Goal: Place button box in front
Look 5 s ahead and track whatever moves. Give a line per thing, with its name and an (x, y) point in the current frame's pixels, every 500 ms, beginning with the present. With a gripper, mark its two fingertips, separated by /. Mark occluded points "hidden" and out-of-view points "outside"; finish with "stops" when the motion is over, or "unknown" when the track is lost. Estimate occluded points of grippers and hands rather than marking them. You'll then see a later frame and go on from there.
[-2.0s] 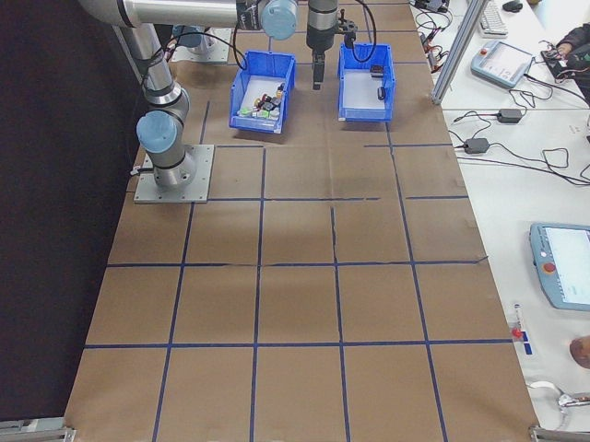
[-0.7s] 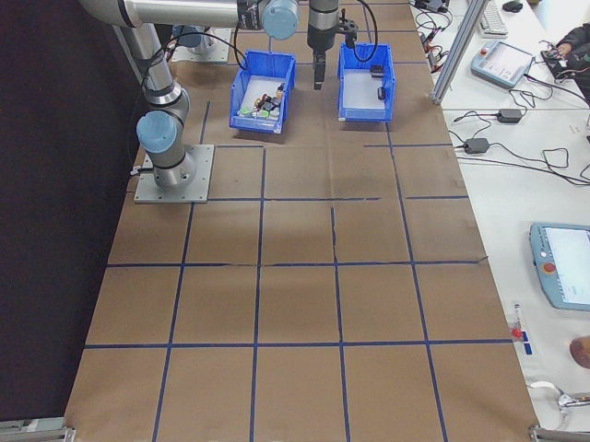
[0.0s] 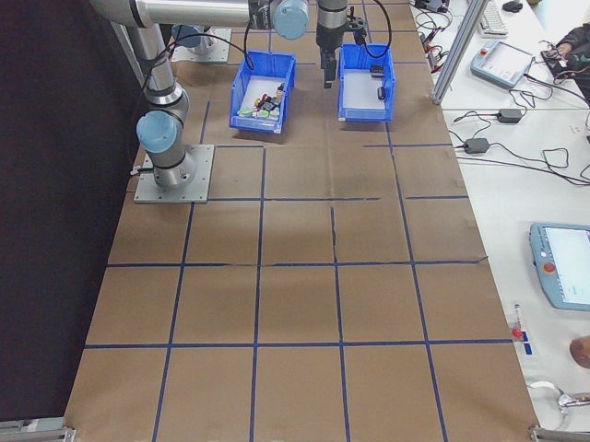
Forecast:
blue bin with colored buttons: (263, 92) (263, 92) (263, 92) (263, 92) (263, 92) (263, 92) (263, 92) (263, 92) (265, 89) (272, 82) (278, 75)
blue bin with two dark parts: (366, 84) (366, 84) (366, 84) (366, 84) (366, 84) (367, 83) (368, 83) (370, 82) (375, 86) (384, 98) (393, 110)
right gripper: (326, 75)/(328, 88) (339, 63)/(352, 74) (351, 52)/(375, 60) (341, 55)/(367, 60) (331, 58)/(357, 60) (327, 61)/(350, 61) (334, 65)/(349, 65) (341, 69)/(349, 69) (349, 75)/(352, 75) (357, 84)/(361, 84) (366, 93)/(369, 93)
left gripper: outside outside outside outside outside (228, 60)/(254, 62) (229, 66)/(254, 68) (229, 71)/(254, 75) (233, 72)/(254, 76) (242, 67)/(256, 69) (250, 62)/(257, 63)

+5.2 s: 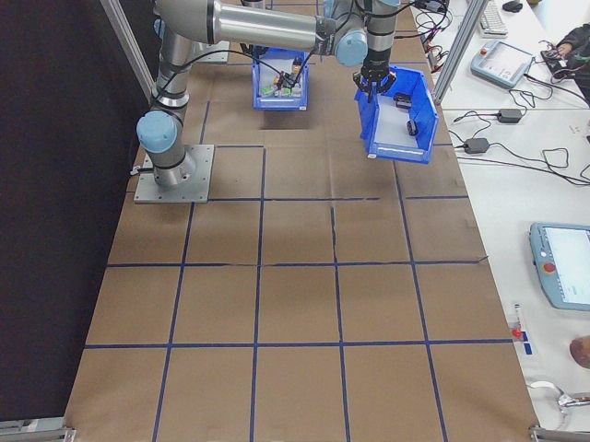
blue bin with colored buttons: (281, 72) (312, 65) (342, 59) (370, 55) (372, 68) (375, 81) (376, 87) stops
blue bin with two dark parts: (397, 115) (374, 127) (351, 139) (330, 149) (328, 151) (326, 154) (318, 152) (304, 147) (292, 140) (293, 124) (294, 108)
right gripper: (370, 97)/(373, 97) (345, 109)/(349, 109) (320, 122)/(324, 122) (298, 134)/(301, 134) (296, 135)/(300, 135) (294, 136)/(298, 136) (286, 135)/(290, 135) (272, 131)/(276, 131) (260, 125)/(264, 125) (264, 108)/(267, 108) (267, 91)/(270, 91)
left gripper: (254, 60)/(258, 60) (285, 54)/(288, 54) (315, 47)/(318, 47) (342, 42)/(347, 42) (344, 51)/(356, 52) (346, 61)/(365, 62) (347, 65)/(370, 67) outside outside outside outside

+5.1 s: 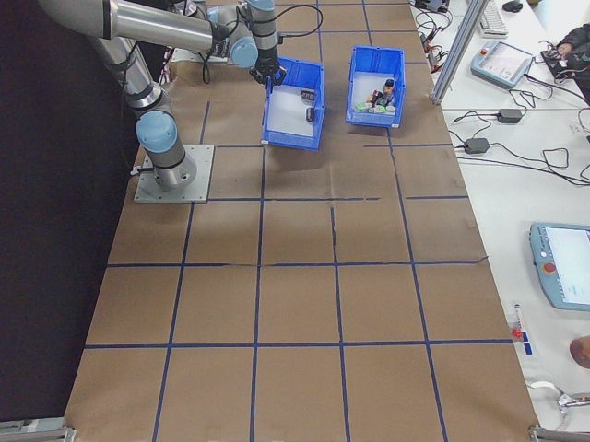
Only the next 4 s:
right gripper: (267, 88)/(271, 88) (265, 87)/(269, 87) (263, 86)/(267, 86) (260, 84)/(270, 84) (257, 80)/(283, 79) (267, 67)/(294, 69) (292, 67)/(314, 76) (314, 68)/(330, 82) (330, 73)/(334, 86)

